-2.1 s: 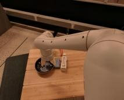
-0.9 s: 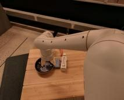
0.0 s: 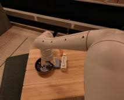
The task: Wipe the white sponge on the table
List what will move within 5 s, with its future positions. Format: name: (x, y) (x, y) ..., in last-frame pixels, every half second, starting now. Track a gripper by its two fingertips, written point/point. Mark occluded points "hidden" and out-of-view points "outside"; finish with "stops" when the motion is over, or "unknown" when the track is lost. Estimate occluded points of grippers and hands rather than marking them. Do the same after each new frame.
white drink carton: (64, 62) (64, 62) (64, 62) (64, 62) (64, 62) (64, 62) (64, 62) (64, 62) (64, 62) (64, 62) (66, 62)
robot's right gripper: (43, 66)/(55, 65) (43, 61)/(55, 59) (41, 54)/(53, 50) (45, 54)/(56, 52) (47, 57)/(58, 56) (52, 58)/(63, 58) (51, 60)/(62, 59) (50, 61)/(60, 60) (53, 61)/(62, 60) (51, 62)/(60, 63) (54, 63)/(62, 63)

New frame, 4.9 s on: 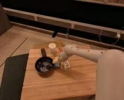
blue-grey sponge: (57, 63) (57, 63) (57, 63) (57, 63) (57, 63) (57, 64) (57, 64) (60, 65) (63, 66) (64, 64) (61, 61)
white drink carton: (65, 62) (69, 61) (70, 61) (70, 61) (70, 61) (70, 61) (70, 61) (70, 61) (70, 60) (69, 58) (69, 56)
robot's right gripper: (53, 63)/(61, 63) (55, 62)/(64, 62) (57, 63)/(66, 63) (56, 63)/(65, 63) (55, 63)/(64, 62) (55, 64)/(61, 63) (58, 63)/(58, 63) (61, 64)/(62, 64) (66, 66)/(67, 66) (65, 64)/(66, 64) (60, 61)/(61, 61)

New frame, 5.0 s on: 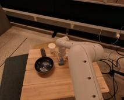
blue-grey sponge: (61, 61) (55, 60) (53, 64) (59, 66) (63, 65) (62, 61) (56, 61) (54, 63) (58, 65) (60, 64) (60, 62)
black round pan: (44, 65) (44, 65) (40, 68) stops
robot's right gripper: (60, 61)/(61, 61) (53, 61)/(54, 61) (54, 64)/(55, 64) (60, 67)/(61, 67) (64, 65)/(65, 65) (61, 61)/(62, 61) (55, 60)/(56, 60) (53, 64)/(54, 64) (59, 65)/(59, 65) (61, 63)/(62, 63) (58, 61)/(59, 61)

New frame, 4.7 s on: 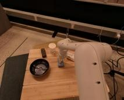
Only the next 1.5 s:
blue-grey sponge: (61, 63) (59, 62) (58, 62) (57, 62)
robot's right gripper: (61, 62)/(61, 62) (55, 61)/(58, 61) (54, 61)/(62, 60) (54, 62)/(62, 61)

